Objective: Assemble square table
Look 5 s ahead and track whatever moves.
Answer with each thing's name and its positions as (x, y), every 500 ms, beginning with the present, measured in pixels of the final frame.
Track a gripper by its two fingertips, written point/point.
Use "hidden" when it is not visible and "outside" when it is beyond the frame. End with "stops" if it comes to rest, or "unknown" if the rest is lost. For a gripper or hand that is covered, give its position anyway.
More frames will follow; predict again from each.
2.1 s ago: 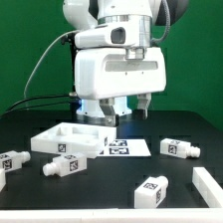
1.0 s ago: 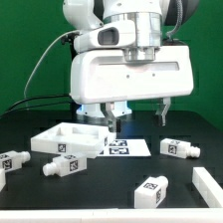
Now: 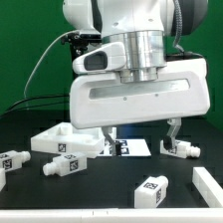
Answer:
white table leg with markers: (151, 193) (151, 193) (149, 186) (143, 168) (138, 151) (132, 141) (132, 142) (135, 151) (134, 153) stops
gripper: (121, 154)/(164, 149) (126, 175)/(168, 171) (128, 200)/(168, 196) (139, 199)/(156, 197) (130, 150)/(145, 149) (129, 150)/(144, 148) (125, 145)/(139, 144) (129, 155)/(142, 154) (123, 157)/(147, 156) (101, 128)/(132, 126) (83, 138)/(111, 133)

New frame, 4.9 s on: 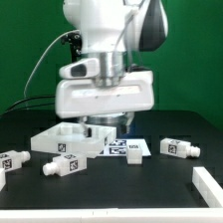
white square tabletop: (75, 139) (75, 139) (75, 139) (75, 139) (76, 139) (81, 136) (101, 120) (141, 145) (140, 147) (145, 161) (153, 180)
gripper: (91, 136)/(121, 133) (71, 139)/(96, 133) (52, 139)/(72, 131) (49, 153)/(66, 142) (50, 153)/(64, 144) (56, 148)/(58, 148) (65, 124)/(67, 124) (98, 146)/(100, 146) (93, 146)/(96, 146) (94, 160)/(97, 160) (98, 178)/(101, 178)

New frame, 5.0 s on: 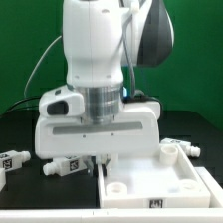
white table leg with markers: hidden hidden hidden (134, 153) (134, 153) (134, 153) (134, 153) (134, 153) (134, 153) (134, 153) (142, 140)
white square tabletop: (153, 180) (162, 189) stops
gripper: (98, 178)/(101, 178) (108, 192)/(111, 192) (98, 190)/(121, 190) (103, 156)/(139, 155) (119, 145)/(152, 141) (120, 143)/(152, 138) (126, 145)/(157, 141) (121, 147)/(151, 146) (120, 151)/(149, 153) (128, 152)/(141, 153) (136, 141)/(150, 141)

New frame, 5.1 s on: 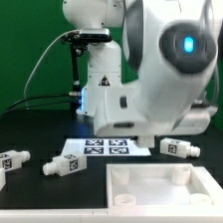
white table leg with markers: (144, 137) (154, 134) (170, 133) (185, 140) (193, 151) (201, 162) (205, 168) (205, 168) (204, 170) (201, 173) (202, 175)
gripper: (138, 137)/(152, 136) (145, 135)/(159, 134) (159, 129)/(175, 126) (182, 134)/(199, 133) (181, 144)/(198, 143) (193, 156)/(210, 154) (195, 159)/(212, 157) (196, 161)/(213, 159) (194, 161)/(211, 159) (190, 167)/(207, 165) (194, 171)/(210, 169)

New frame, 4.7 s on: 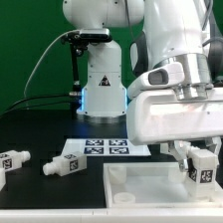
gripper: (191, 170)/(208, 168) (193, 171)/(210, 169) (183, 172)/(220, 168) (189, 173)/outside (195, 166)/outside (214, 163)/(218, 163) (219, 147)/(219, 147) (205, 150)/outside (197, 153)/outside (197, 154)/outside (188, 167)/outside

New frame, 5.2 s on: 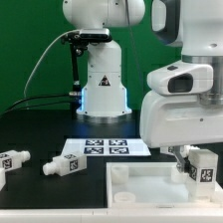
gripper: (189, 171)/outside (197, 170)/(216, 169) (196, 171)/(215, 170) (195, 170)/(215, 172) (194, 170)/(210, 175) (197, 171)/(213, 178) (183, 172)/outside (189, 173)/outside (196, 171)/(216, 169) (192, 169)/(209, 173) (187, 167)/(213, 171)

